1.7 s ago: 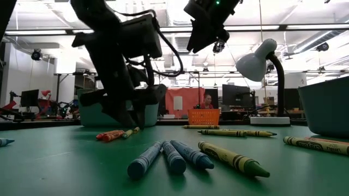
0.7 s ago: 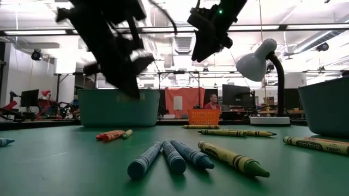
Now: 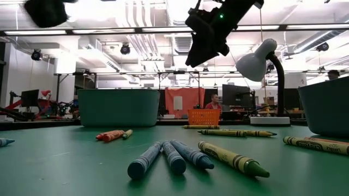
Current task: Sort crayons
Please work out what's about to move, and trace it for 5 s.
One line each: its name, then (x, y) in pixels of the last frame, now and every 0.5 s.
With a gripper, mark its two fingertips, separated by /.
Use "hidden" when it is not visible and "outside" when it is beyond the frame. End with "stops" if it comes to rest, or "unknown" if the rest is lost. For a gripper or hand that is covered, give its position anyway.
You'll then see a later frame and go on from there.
robot's left gripper: outside outside outside outside (84, 61)/(83, 59) (109, 53)/(109, 51) (112, 52)/(112, 51) (112, 53)/(112, 52) (112, 52)/(113, 51) (112, 51)/(113, 50) (114, 49)/(114, 48)
robot's right gripper: (188, 65)/(192, 66) (188, 65)/(192, 66) (188, 65)/(192, 66) (182, 57)/(186, 61) (195, 83)/(199, 85) (230, 83)/(235, 86) (237, 85)/(243, 87) (239, 109)/(243, 108) (235, 121)/(239, 120) (229, 125)/(233, 123) (233, 131)/(236, 128)

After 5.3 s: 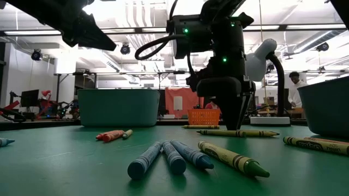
green crayon: (252, 133) (230, 127) (257, 62) hidden hidden hidden hidden hidden hidden hidden hidden
robot's left gripper: (114, 49)/(115, 47) (116, 44)/(118, 42) (118, 40)/(120, 38) (119, 38)/(120, 36) (119, 38)/(120, 36) (119, 38)/(120, 36) (119, 37)/(120, 35) (121, 31)/(122, 29) (122, 25)/(123, 23) stops
robot's right gripper: (234, 134)/(237, 131) (215, 124)/(215, 123) (223, 57)/(223, 57) (337, 64)/(337, 64) outside (348, 89)/outside (289, 42)/(294, 46) (212, 49)/(214, 50) (194, 99)/(196, 99) (197, 115)/(200, 114) (195, 121)/(198, 121)

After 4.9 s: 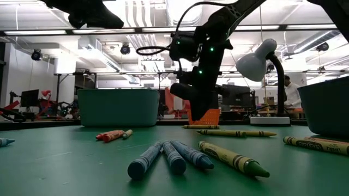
yellow crayon: (198, 127) (198, 127) (198, 127) (198, 127) (198, 127) (198, 127) (198, 127) (193, 128) (188, 129) (185, 122) (172, 70)
robot's left gripper: (121, 26)/(123, 25) (121, 26)/(122, 25) (121, 27)/(122, 25) (121, 26)/(123, 24) (121, 26)/(123, 24) (121, 26)/(123, 24) (121, 25)/(123, 24) (122, 24)/(123, 23) (122, 24)/(124, 22) (124, 24)/(125, 22) (122, 2)/outside
robot's right gripper: (195, 119)/(198, 119) (195, 121)/(197, 121) (195, 122)/(197, 121) (192, 121)/(194, 121) (194, 123)/(197, 123) (191, 114)/(194, 114) (190, 128)/(193, 128) (188, 118)/(191, 119) (178, 132)/(186, 132) (179, 128)/(180, 128) (172, 73)/(172, 73)

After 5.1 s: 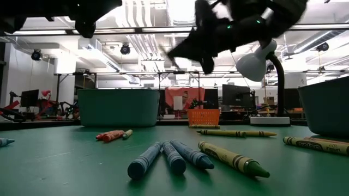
yellow crayon: (170, 57) (156, 18) (146, 8) (122, 15) (62, 37) hidden hidden hidden hidden hidden hidden
robot's left gripper: (121, 2)/outside (129, 1)/outside (146, 2)/outside outside (114, 31)/(114, 31) outside outside outside (65, 41)/(65, 37) (96, 30)/(96, 29) (107, 28)/(105, 25)
robot's right gripper: (168, 55)/(168, 55) (153, 17)/(153, 17) (147, 5)/(147, 5) (146, 3)/(146, 5) (154, 34)/(157, 40) (157, 40)/(159, 45) (157, 42)/(160, 47) (158, 43)/(160, 50) (174, 54)/(177, 60) (201, 87)/(203, 89) (207, 96)/(209, 97)

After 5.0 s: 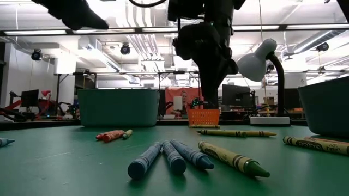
green crayon: (221, 133) (221, 133) (221, 133) (221, 133) (221, 133) (221, 133) (216, 116) (204, 74) (266, 32) (345, 76) hidden
robot's left gripper: (107, 28)/(105, 25) (113, 17)/(112, 14) (114, 16)/(113, 14) (114, 17)/(114, 14) (114, 17)/(114, 14) (114, 17)/(114, 15) (114, 17)/(114, 15) (117, 2)/outside outside outside outside
robot's right gripper: (207, 96)/(209, 97) (199, 97)/(205, 101) (204, 128)/(210, 128) (201, 132)/(205, 131) (200, 137)/(203, 136) (198, 136)/(200, 136) (183, 121)/(183, 121) (174, 70)/(174, 70) (242, 32)/(242, 32) (334, 75)/(334, 75) (344, 90)/(344, 92)

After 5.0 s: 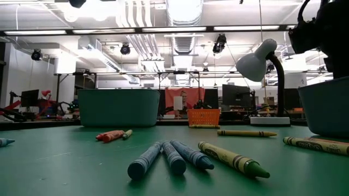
blue crayon: (145, 160) (145, 160) (145, 160) (145, 160) (145, 160) (145, 160) (145, 160) (138, 158) (131, 155) (123, 94) (117, 34)
robot's left gripper: outside outside (128, 2)/outside (124, 14)/(130, 8) (132, 44)/(157, 31) (114, 109)/(143, 109) (127, 114)/(158, 113) (127, 143)/(159, 146) (122, 144)/(145, 147) (100, 138)/(101, 138) (135, 5)/(135, 5)
robot's right gripper: (344, 90)/(344, 92) (318, 79)/(317, 83) (299, 66)/(298, 71) (300, 67)/(297, 71) (301, 66)/(298, 70) (301, 66)/(298, 71) (301, 67)/(298, 71) (301, 67)/(298, 71) (301, 67)/(299, 71) (295, 67)/(293, 71) (277, 53)/(275, 57)

